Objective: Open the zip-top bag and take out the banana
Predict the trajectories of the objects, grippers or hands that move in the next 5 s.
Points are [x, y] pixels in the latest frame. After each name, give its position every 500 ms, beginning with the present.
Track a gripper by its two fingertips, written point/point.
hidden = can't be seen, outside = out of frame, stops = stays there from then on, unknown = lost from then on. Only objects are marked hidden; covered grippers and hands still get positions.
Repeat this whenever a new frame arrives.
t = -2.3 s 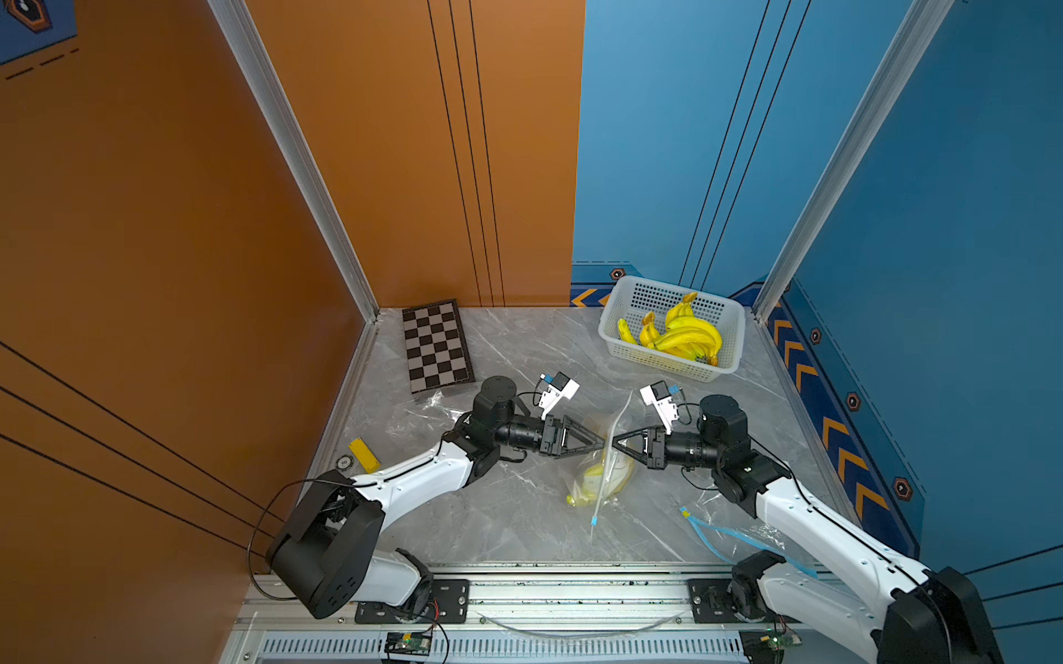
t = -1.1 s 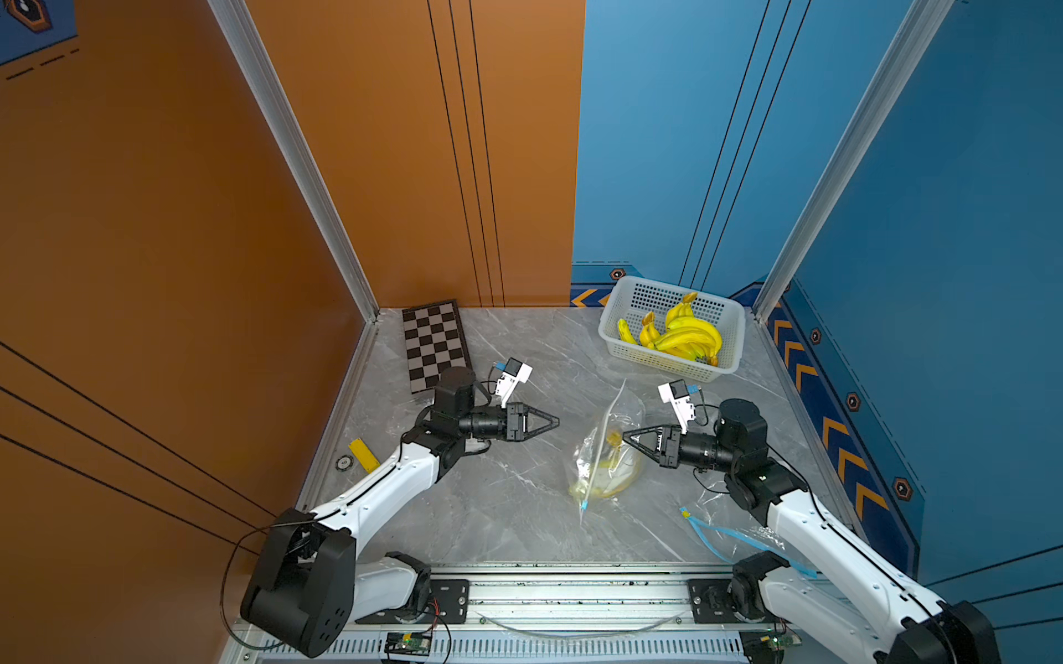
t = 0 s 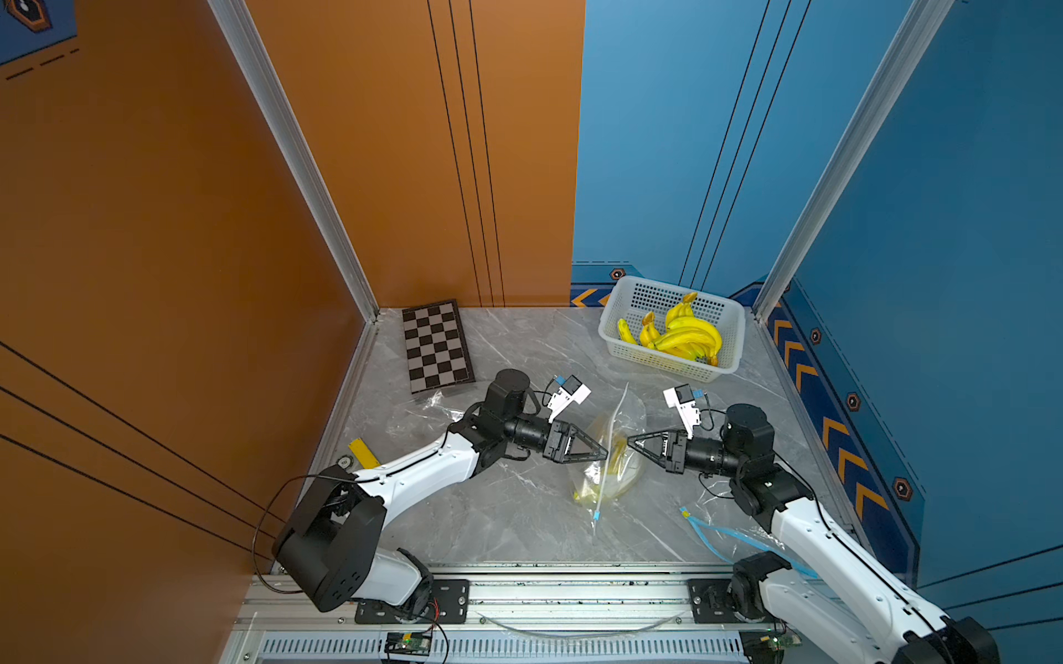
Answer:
clear zip-top bag: [610, 458] [609, 459] [604, 456] [593, 461] [592, 457] [590, 456] [588, 456] [585, 456] [582, 459] stops
yellow banana bunch: [608, 471] [609, 470] [606, 467] [580, 478] [580, 477] [580, 476] [578, 476] [573, 475] stops
robot's left gripper: [601, 454]/[606, 457] [597, 447]/[597, 447] [580, 433]/[580, 433] [609, 433]/[609, 434] [588, 439]/[589, 439] [585, 439]/[586, 439] [584, 439]/[585, 439] [582, 438]/[583, 438] [572, 423]/[577, 424] [517, 445]/[543, 442] [516, 491]/[546, 484]
robot's right gripper: [628, 441]/[629, 441] [631, 441]/[631, 441] [641, 441]/[649, 442] [595, 450]/[607, 448] [622, 422]/[632, 426] [618, 411]/[618, 411] [590, 443]/[591, 443] [573, 446]/[573, 446] [612, 461]/[614, 461] [573, 467]/[593, 465] [573, 464]/[602, 459]

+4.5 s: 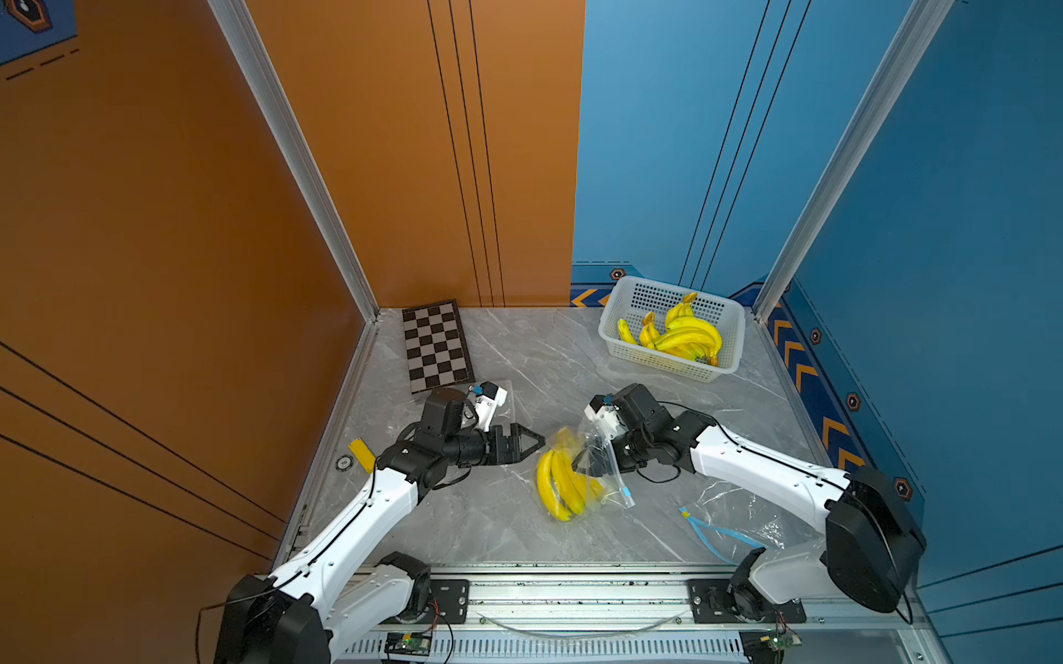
clear zip-top bag: [583, 470] [583, 466] [583, 466] [593, 458] [611, 411] [629, 363] [641, 337] [634, 395] [618, 437] [610, 455] [602, 461]
yellow banana bunch: [565, 476] [566, 473] [566, 471] [575, 461] [594, 408] [613, 354] [627, 326] [621, 401] [610, 445] [602, 456] [597, 459]
robot's left gripper: [517, 445]/[543, 442] [516, 491]/[547, 484] [537, 485]/[543, 483] [548, 450]/[548, 450] [565, 391]/[565, 391] [590, 306]/[591, 306] [623, 263]/[623, 263] [593, 328]/[593, 328] [552, 412]/[552, 412] [543, 418]/[544, 418] [544, 421]/[545, 421]
robot's right gripper: [573, 467]/[593, 465] [573, 464]/[602, 459] [573, 465]/[601, 460] [585, 460]/[612, 460] [586, 429]/[605, 437] [588, 387]/[602, 397] [650, 357]/[669, 375] [655, 387]/[679, 404] [653, 444]/[679, 458] [669, 452]/[673, 454] [630, 466]/[643, 476]

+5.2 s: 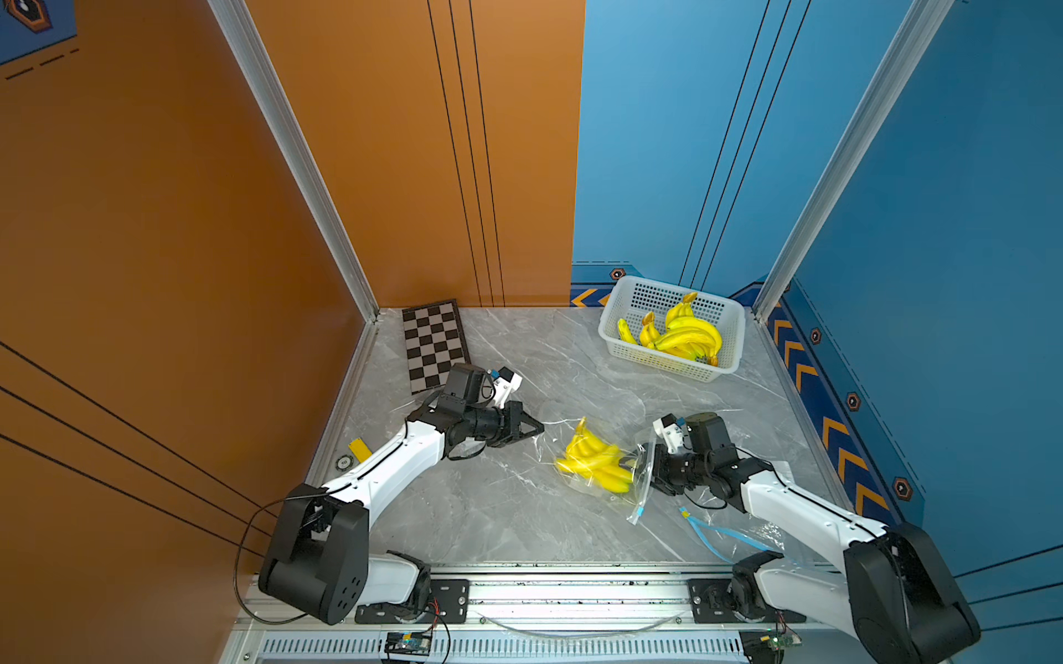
clear zip-top bag: [598, 461] [595, 455] [593, 458] [595, 457] [598, 455] [592, 449] [588, 445] [581, 438] [574, 431] stops
yellow banana bunch: [595, 460] [596, 453] [596, 455] [595, 453] [595, 450] [589, 441] [584, 436] [579, 432] [571, 428] stops
crumpled clear plastic bag: [448, 417] [445, 415] [445, 415] [445, 415] [445, 415] [443, 415] [436, 416] [428, 418] [427, 418] [422, 418] [405, 418]
robot's left gripper: [543, 429]/[544, 429] [537, 440]/[537, 439] [537, 443]/[538, 442] [549, 440]/[550, 439] [572, 447]/[573, 447] [563, 437]/[563, 437] [543, 427]/[543, 427] [558, 436]/[558, 436] [562, 431]/[563, 431] [553, 427]/[553, 427] [511, 416]/[511, 416]
robot's right gripper: [619, 464]/[636, 476] [618, 441]/[642, 456] [616, 457]/[641, 472] [619, 456]/[644, 471] [604, 444]/[625, 458] [598, 440]/[614, 451] [612, 433]/[628, 443] [594, 435]/[614, 449] [574, 418]/[588, 431] [572, 417]/[582, 426] [589, 421]/[599, 430]

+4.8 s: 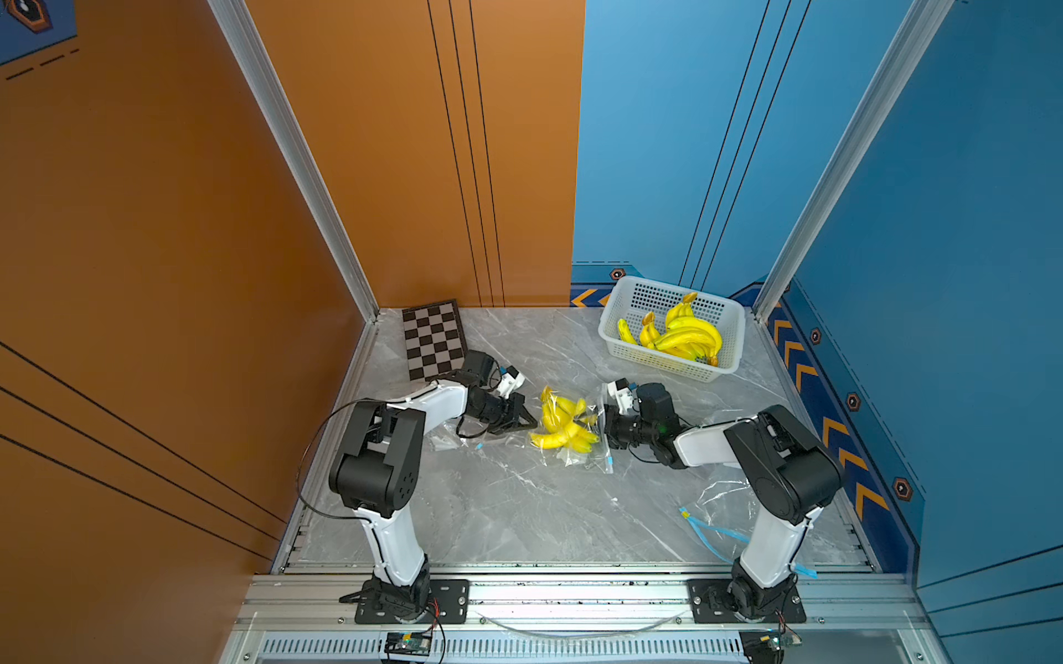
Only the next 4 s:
clear zip-top bag: [565, 430] [575, 425] [545, 422] [545, 403] [544, 394] stops
yellow banana bunch: [563, 425] [586, 423] [628, 448] [653, 365] [660, 328] [655, 322] stops
crumpled clear plastic bag: [419, 418] [390, 417] [364, 407] [359, 403] [357, 402] [359, 402] [372, 400] stops
robot's left gripper: [536, 424]/[536, 424] [506, 410]/[507, 410] [468, 392]/[469, 392] [457, 392]/[458, 391] [455, 397]/[487, 383] [442, 400]/[481, 393] [412, 428]/[454, 424] [428, 410]/[465, 412] [426, 400]/[465, 402]
robot's right gripper: [576, 419]/[586, 429] [604, 422]/[615, 430] [643, 443]/[654, 453] [678, 374]/[688, 386] [688, 310]/[708, 333] [730, 340]/[760, 359] [687, 401]/[721, 406] [679, 394]/[716, 394] [685, 394]/[724, 396]

